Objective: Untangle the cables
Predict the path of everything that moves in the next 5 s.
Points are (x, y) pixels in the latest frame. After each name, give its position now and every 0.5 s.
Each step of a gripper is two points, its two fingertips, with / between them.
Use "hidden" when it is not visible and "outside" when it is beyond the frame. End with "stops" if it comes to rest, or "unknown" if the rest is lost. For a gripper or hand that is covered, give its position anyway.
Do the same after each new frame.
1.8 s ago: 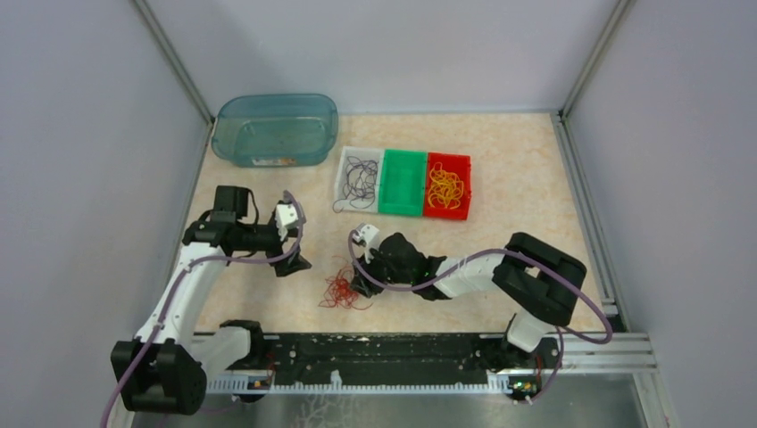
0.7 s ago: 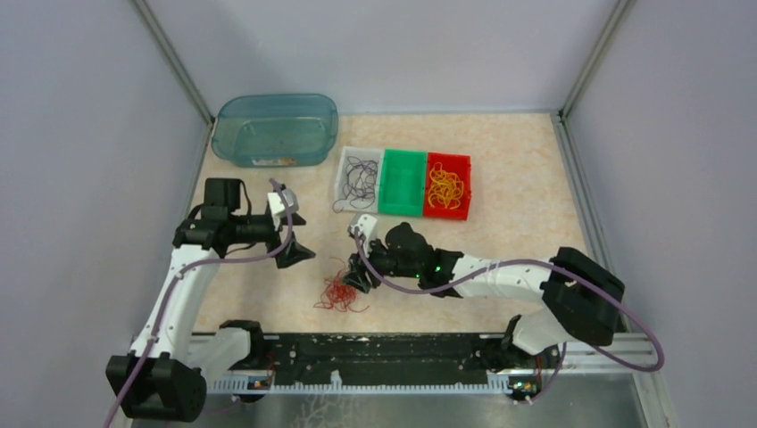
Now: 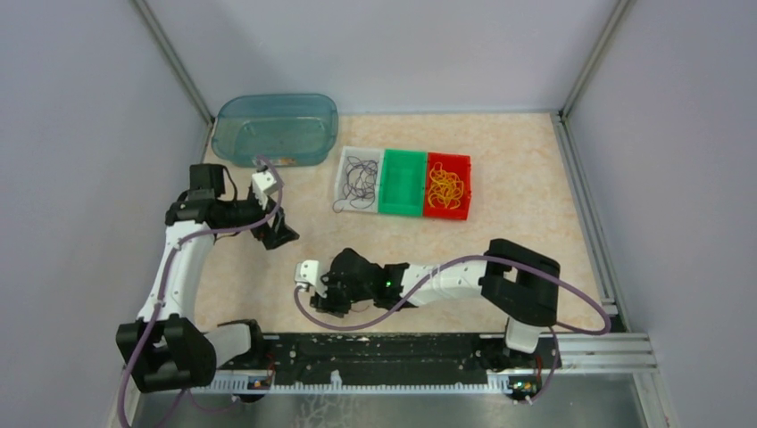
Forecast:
long red cable: (342, 298) (342, 298) (321, 279) (326, 275) (314, 272) (307, 270) (302, 255) (303, 236) (293, 204) (336, 209) (319, 200)
thin red cable: (342, 298) (342, 298) (323, 283) (330, 279) (317, 280) (314, 285) (309, 277) (312, 267) (318, 252) (362, 267) (339, 259)
short orange cable: hidden hidden (321, 281) (327, 278) (316, 278) (313, 284) (309, 276) (312, 266) (317, 252) (361, 267) (339, 259)
robot's left gripper: (284, 211)/(299, 234) (281, 210)/(297, 233) (289, 213)/(300, 242) (295, 217)/(300, 250) (303, 225)/(309, 258) (306, 231)/(311, 255) (308, 235)/(312, 256) (306, 239)/(312, 257) (302, 247)/(307, 256) (297, 245)/(301, 253) (307, 220)/(316, 256)
robot's right gripper: (317, 310)/(318, 297) (318, 296)/(318, 295) (306, 256)/(307, 255) (311, 243)/(311, 243) (289, 232)/(289, 231) (277, 218)/(278, 217) (276, 199)/(277, 198) (278, 159)/(278, 158) (283, 142)/(283, 141) (306, 115)/(307, 114) (290, 111)/(291, 110)

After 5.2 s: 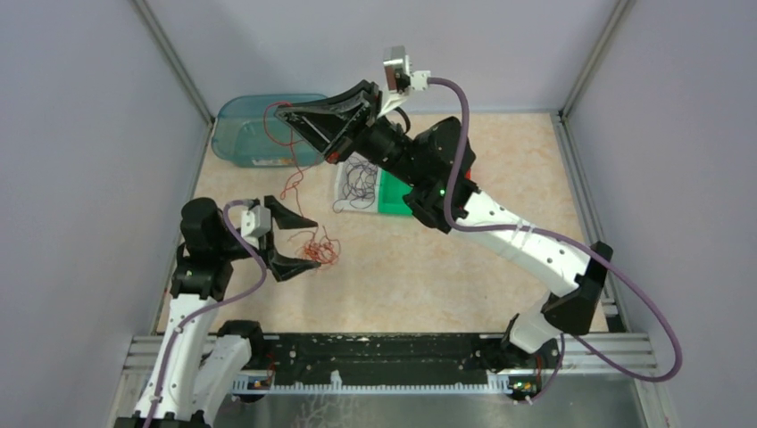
long red cable: (299, 192) (291, 184) (282, 174) (286, 161) (330, 143) (375, 125) (398, 142) (375, 238) (393, 272) (404, 290) (400, 287)
thin red cable: (318, 251) (331, 264) (322, 263) (310, 261) (306, 264) (301, 267) (300, 272) (327, 284) (336, 285) (336, 281) (331, 261)
short orange cable: (318, 251) (330, 264) (322, 263) (311, 260) (307, 263) (303, 266) (301, 271) (329, 285) (336, 286) (336, 282) (334, 263)
robot's left gripper: (317, 225)/(321, 261) (320, 218)/(326, 242) (332, 232)/(333, 249) (329, 232)/(330, 235) (324, 241)/(325, 243) (320, 245)/(323, 251) (317, 245)/(320, 254) (314, 233)/(320, 253) (317, 252)/(320, 275) (320, 268)/(318, 288) (308, 267)/(308, 267)
robot's right gripper: (276, 109)/(276, 108) (257, 100)/(257, 99) (245, 90)/(245, 89) (246, 62)/(246, 62) (323, 16)/(324, 15) outside (475, 10)/(476, 9) (391, 195)/(392, 195) (402, 229)/(422, 218) (372, 261)/(388, 244) (383, 283)/(395, 271)

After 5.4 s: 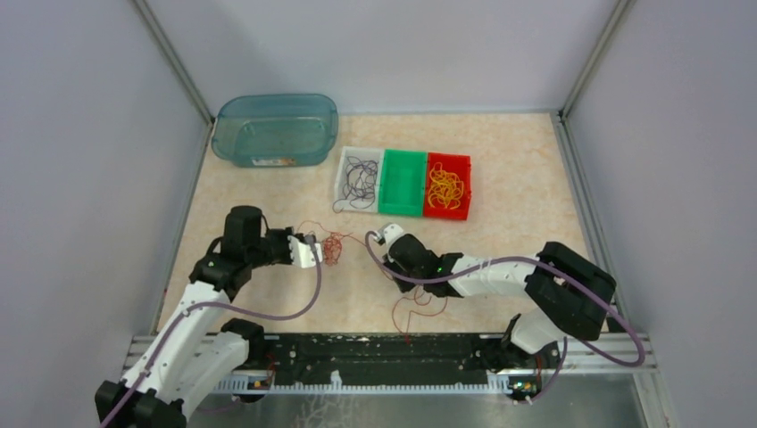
long red cable: (397, 284) (393, 284) (390, 284) (389, 283) (400, 267) (427, 228) (467, 221) (504, 214) (541, 207) (524, 181) (462, 158)
thin red cable: (328, 245) (320, 229) (317, 221) (316, 221) (312, 221) (305, 221) (314, 237) (308, 239) stops
short orange cable: (331, 248) (323, 232) (318, 224) (317, 225) (314, 224) (310, 222) (321, 236) (317, 243) (312, 250) stops
robot's left gripper: (303, 236)/(303, 236) (275, 216)/(275, 216) (279, 208)/(279, 208) (279, 209)/(279, 209) (270, 209)/(270, 209) (230, 222)/(230, 222) (213, 243)/(213, 243) (208, 253)/(208, 253) (208, 249)/(208, 249) (265, 235)/(266, 237) (276, 245)/(277, 248)
robot's right gripper: (394, 277)/(396, 276) (410, 254)/(412, 253) (385, 281)/(401, 270) (387, 278)/(395, 273) (423, 221)/(424, 221) (503, 201)/(504, 201) (563, 192)/(564, 192) (618, 175)/(619, 175) (627, 157)/(628, 158) (521, 104)/(523, 104) (438, 68)/(439, 68)

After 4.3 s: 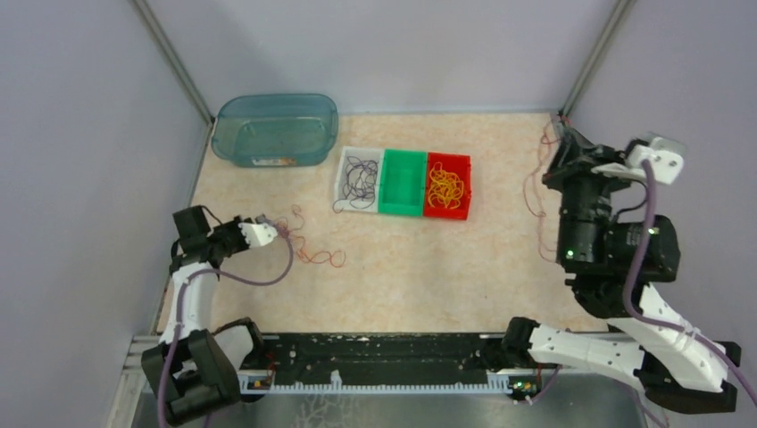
long red cable: (545, 189) (483, 166) (421, 142) (412, 121) (401, 102) (388, 89) (398, 89) (392, 96) (393, 144) (399, 160) (425, 134)
robot's left gripper: (245, 226)/(246, 228) (274, 243)/(275, 245) (278, 250)/(279, 253) stops
robot's right gripper: (566, 126)/(568, 126) (461, 73)/(463, 73) (415, 61)/(416, 61) (435, 28)/(436, 28) (418, 16)/(419, 16) outside outside (412, 14)/(413, 14) (410, 80)/(411, 80) (443, 90)/(444, 90) (473, 65)/(473, 65)

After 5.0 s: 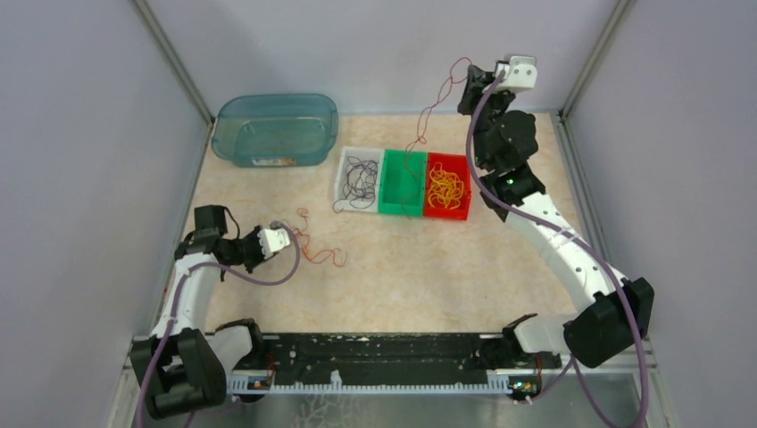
long red cable: (427, 132) (412, 155) (403, 178) (402, 189) stops
thin red cable: (310, 242) (310, 242) (309, 242) (307, 241) (307, 241) (306, 240) (298, 236) (289, 234) (283, 233) (282, 229) (282, 221)
short orange cable: (316, 253) (316, 253) (316, 253) (316, 253) (316, 253) (316, 253) (315, 253) (312, 252) (311, 250) (323, 249) (344, 247)
robot's left gripper: (278, 252)/(278, 252) (280, 252)/(280, 252) (283, 243)/(283, 243) (281, 230)/(289, 248) (282, 223)/(291, 238) (283, 229)/(286, 236) (286, 233)/(286, 233) (281, 225)/(281, 225) (280, 226)/(280, 226) (278, 223)/(278, 223) (275, 218)/(275, 218)
robot's right gripper: (471, 65)/(472, 66) (434, 93)/(435, 93) (418, 137)/(419, 137) (407, 177)/(407, 177) (390, 176)/(405, 172) (384, 147)/(410, 140) (333, 246)/(346, 228) (326, 268)/(334, 254) (316, 261)/(328, 240) (325, 261)/(330, 253) (356, 256)/(356, 255)

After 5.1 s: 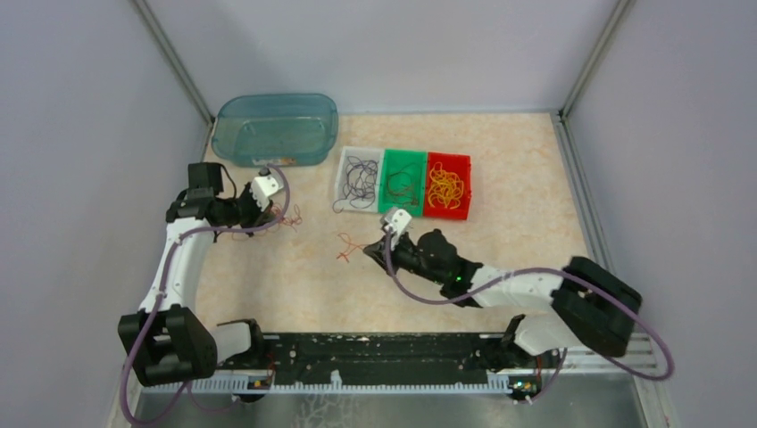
thin red cable: (282, 219) (287, 223) (291, 223) (294, 230) (295, 231) (295, 231) (297, 231) (303, 232) (307, 238) (309, 247) (311, 256)
short orange cable: (350, 247) (413, 179) (447, 159) (441, 155) (438, 151) (418, 143) (401, 180) stops
robot's left gripper: (276, 218)/(276, 218) (283, 221)/(283, 221) (285, 222)/(285, 222) (288, 228)/(288, 228) (289, 228)/(289, 228) (289, 228)/(289, 228) (289, 228)/(289, 228) (293, 231)/(293, 231) (300, 238)/(300, 238) (305, 252)/(305, 252) (306, 254)/(306, 255)
robot's right gripper: (364, 248)/(365, 247) (422, 184)/(423, 183) (448, 176)/(448, 176) (453, 168)/(453, 168) (454, 173)/(455, 173) (424, 153)/(425, 153) (412, 184)/(413, 184) (400, 171)/(410, 171) (356, 196)/(366, 188) (328, 269)/(331, 256) (334, 255)/(334, 255)

